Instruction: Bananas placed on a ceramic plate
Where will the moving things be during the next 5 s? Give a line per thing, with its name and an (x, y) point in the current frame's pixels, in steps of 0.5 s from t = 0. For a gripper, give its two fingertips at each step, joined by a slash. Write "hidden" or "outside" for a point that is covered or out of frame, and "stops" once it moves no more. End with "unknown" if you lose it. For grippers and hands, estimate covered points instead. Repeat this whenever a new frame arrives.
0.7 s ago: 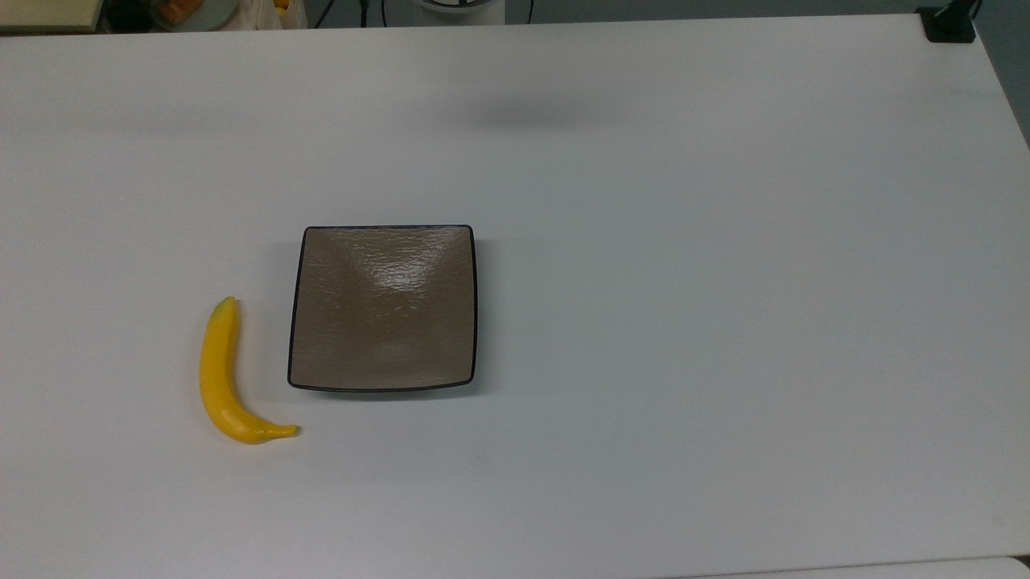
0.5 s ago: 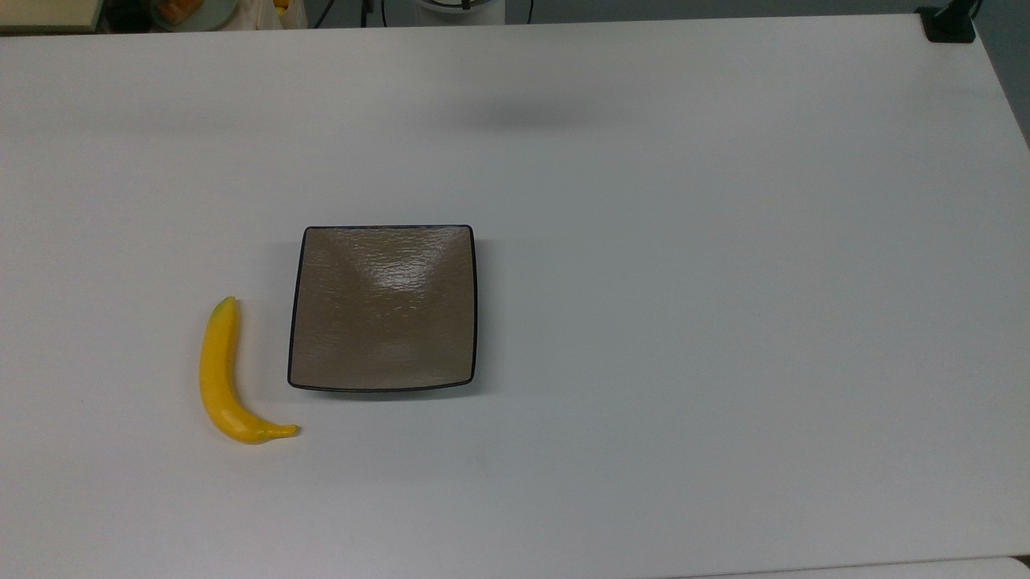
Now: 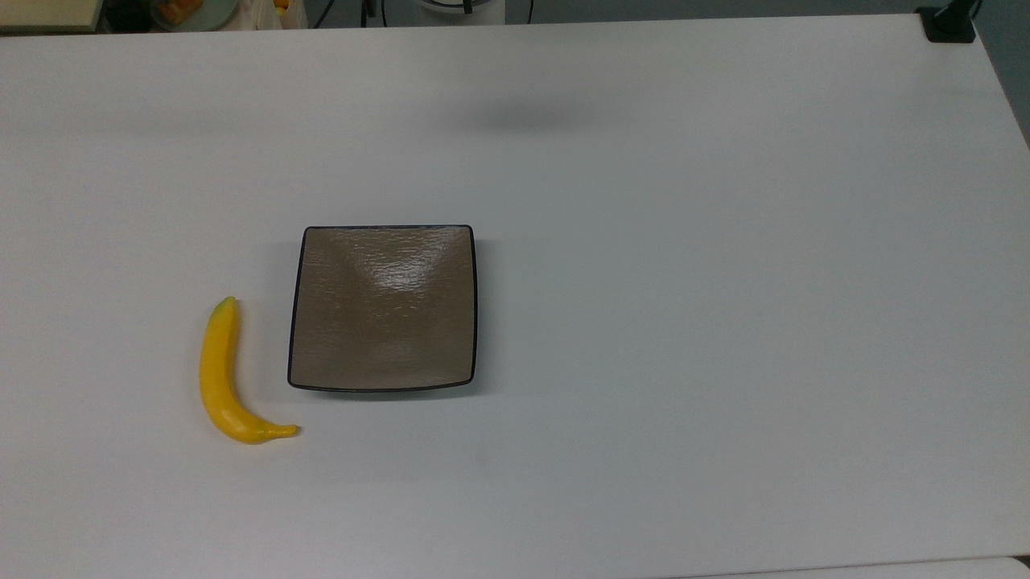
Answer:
yellow banana: (229, 381) (229, 381) (229, 381) (229, 381) (229, 381) (229, 381) (229, 381) (229, 381) (229, 380) (210, 374) (174, 339)
gripper: (376, 12)/(463, 9) (364, 45)/(449, 41) (275, 101)/(359, 85) (175, 178)/(262, 169) (128, 273)/(216, 271) (141, 333)/(223, 332) (170, 360)/(248, 358) (196, 368)/(244, 366) (205, 370)/(235, 368) (192, 367)/(223, 365) (134, 333)/(169, 332)

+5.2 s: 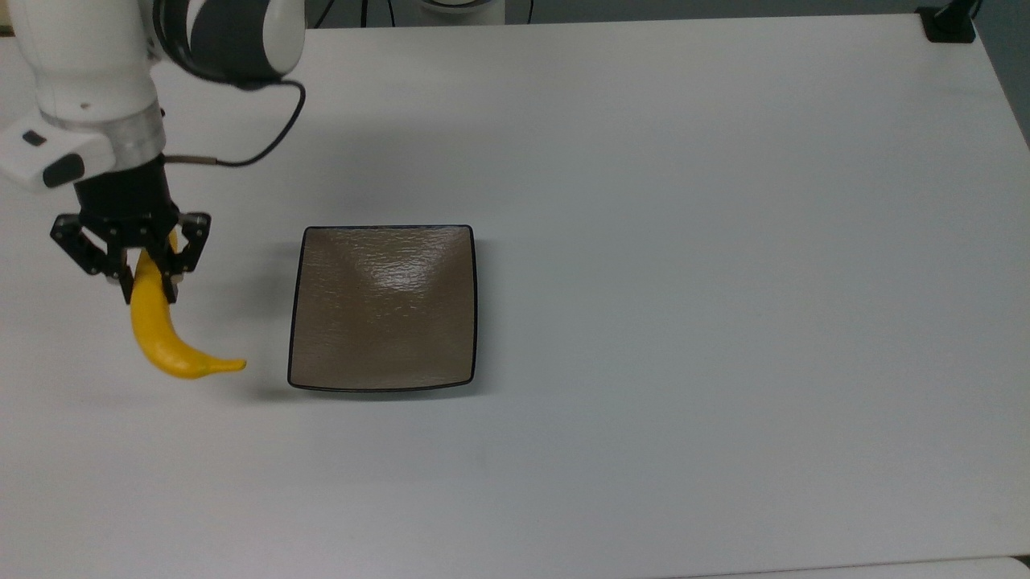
yellow banana: (163, 317) (249, 246) (341, 251) (352, 283) (366, 307) (373, 316) (373, 317) (372, 313) stops
gripper: (135, 302)/(170, 301) (216, 226)/(251, 220) (313, 230)/(344, 228) (328, 260)/(358, 260) (341, 292)/(370, 294) (353, 297)/(380, 299) (350, 297)/(384, 299) (330, 289)/(401, 293) (328, 276)/(402, 280) (302, 104)/(388, 104) (359, 28)/(441, 32)

